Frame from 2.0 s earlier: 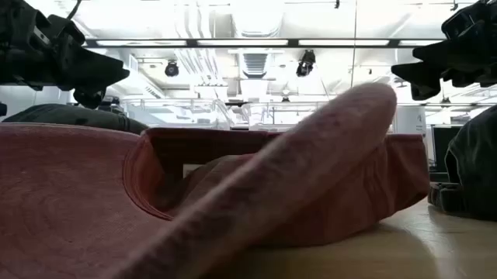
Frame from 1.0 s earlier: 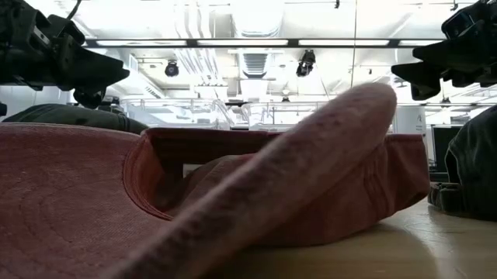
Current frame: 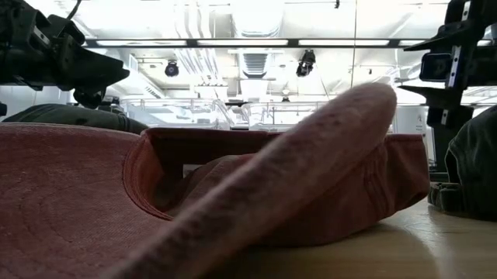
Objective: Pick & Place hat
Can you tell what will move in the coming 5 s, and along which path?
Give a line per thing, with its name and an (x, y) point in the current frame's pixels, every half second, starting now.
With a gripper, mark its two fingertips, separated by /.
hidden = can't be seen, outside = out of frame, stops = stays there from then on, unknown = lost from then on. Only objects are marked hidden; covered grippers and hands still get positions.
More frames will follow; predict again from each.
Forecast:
charcoal baseball cap: (478, 169) (478, 169) (478, 169) (478, 169) (475, 167) (471, 169) (458, 97) (387, 96) (316, 95) (286, 113) (286, 127)
robot's right gripper: (400, 67)/(395, 99) (399, 57)/(397, 89) (435, 56)/(435, 95) outside/(495, 157) outside/(483, 183) outside (450, 106)/(449, 107) (343, 9)/(343, 9) (308, 51)/(308, 51) (300, 101)/(301, 101) (305, 85)/(315, 88)

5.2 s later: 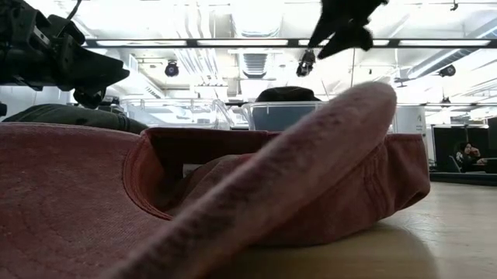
red baseball cap: (210, 194) (210, 194) (210, 194) (210, 194) (210, 194) (210, 194) (213, 193) (221, 191) (231, 191) stops
dark green baseball cap: (78, 147) (78, 147) (78, 147) (78, 147) (78, 147) (78, 147) (94, 144) (133, 135) (157, 134) stops
robot's left gripper: (125, 75)/(121, 68) (125, 75)/(121, 68) (125, 75)/(121, 68) (126, 56)/(121, 45) (121, 92)/(122, 80) (77, 132)/(83, 125) (70, 160)/(75, 158) (81, 170)/(86, 166) (152, 133)/(156, 122) (78, 167)/(81, 163) (116, 172)/(122, 169)
robot's right gripper: (311, 56)/(319, 66) (363, 91)/(384, 113) (368, 145)/(399, 169) (362, 128)/(394, 154) (374, 138)/(402, 161) (380, 144)/(405, 165) (382, 148)/(404, 168) (382, 148)/(402, 168) (336, 111)/(356, 132) (276, 109)/(296, 132) (250, 94)/(270, 122)

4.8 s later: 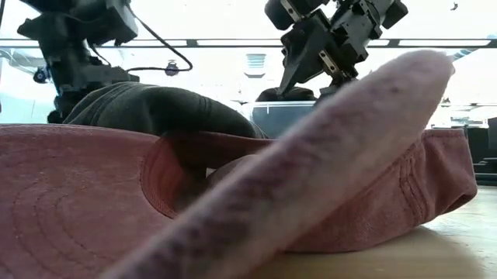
red baseball cap: (231, 191) (231, 192) (239, 184) (244, 181) (248, 178) (252, 175) (255, 178) (267, 179) (290, 186) (335, 180) (346, 178)
dark green baseball cap: (158, 136) (152, 138) (162, 151) (163, 153) (165, 154) (167, 155) (170, 155) (170, 158) (205, 109) (245, 29) (261, 48)
robot's left gripper: (111, 158)/(116, 154) (121, 183)/(127, 177) (134, 168)/(140, 158) (137, 158)/(142, 147) (146, 151)/(150, 139) (145, 159)/(150, 148) (137, 167)/(141, 156) (170, 128)/(172, 114) (177, 73)/(177, 72) outside outside
robot's right gripper: (276, 110)/(297, 135) (221, 122)/(242, 154) (234, 191)/(260, 218) (241, 190)/(267, 216) (240, 191)/(265, 216) (240, 193)/(265, 215) (245, 196)/(270, 218) (235, 187)/(258, 208) (288, 127)/(305, 146) (333, 80)/(345, 94) (334, 20)/(341, 41)

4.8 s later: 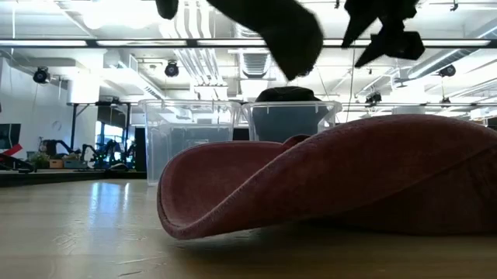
red baseball cap: (346, 178) (346, 178) (363, 178) (363, 177) (362, 171) (361, 168) (361, 174) (360, 169) (354, 149) (355, 149) (349, 149)
dark green baseball cap: (272, 22) (245, 87) (307, 66) (320, 56) (315, 94) (311, 124) hidden hidden hidden hidden hidden
robot's left gripper: outside (233, 28)/(233, 28) (275, 3)/(275, 2) outside (278, 1)/outside (280, 70)/(283, 62) (297, 78)/(303, 64) (346, 119)/(357, 106) (323, 210)/(335, 205) (323, 212)/(335, 208) (314, 189)/(325, 184)
robot's right gripper: (340, 60)/(351, 76) outside/(349, 12) outside/(321, 11) outside/(314, 19) (317, 10)/(317, 11) (348, 76)/(343, 82) (382, 136)/(385, 142) (385, 167)/(394, 175) (363, 177)/(371, 188) (343, 179)/(348, 195) (364, 156)/(362, 178)

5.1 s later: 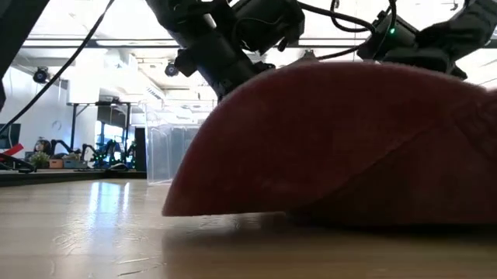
red baseball cap: (348, 149) (353, 157) (363, 158) (363, 159) (363, 160) (360, 165) (359, 165) (359, 157) (359, 152) (359, 166) (359, 165)
dark green baseball cap: hidden hidden hidden hidden hidden hidden hidden hidden hidden (338, 112) (318, 112)
robot's left gripper: (314, 180)/(325, 175) (324, 170)/(335, 163) (323, 140)/(335, 130) (280, 66)/(292, 56) (266, 148)/(277, 141) (300, 137)/(309, 122) (291, 152)/(300, 137) (299, 176)/(310, 161) (302, 177)/(312, 162) (294, 56)/(302, 34) outside
robot's right gripper: (365, 164)/(363, 181) (364, 184)/(365, 192) (376, 181)/(376, 181) (386, 115)/(386, 115) (415, 152)/(409, 166) (397, 165)/(387, 180) (415, 159)/(406, 173) (388, 195)/(386, 204) (367, 201)/(367, 201) (354, 112)/(354, 112) (309, 56)/(309, 56)

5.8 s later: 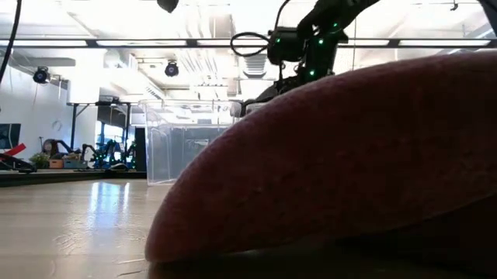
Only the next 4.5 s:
red baseball cap: (359, 163) (359, 163) (359, 163) (359, 163) (359, 163) (359, 163) (351, 149) (314, 77) (267, 37) (231, 40)
robot's left gripper: outside (217, 14)/(226, 1) (229, 38)/(238, 24) (272, 104)/(282, 83) (249, 123)/(256, 96) (236, 140)/(241, 120) (277, 174)/(287, 159) (265, 128)/(265, 127) outside (187, 21)/(187, 21)
robot's right gripper: (301, 144)/(302, 144) (302, 110)/(303, 110) (330, 85)/(334, 90) (412, 109)/(407, 122) (369, 135)/(351, 142) (343, 143)/(324, 150) (371, 126)/(353, 135) (395, 112)/(381, 120) (363, 81)/(361, 86) (390, 98)/(389, 101)

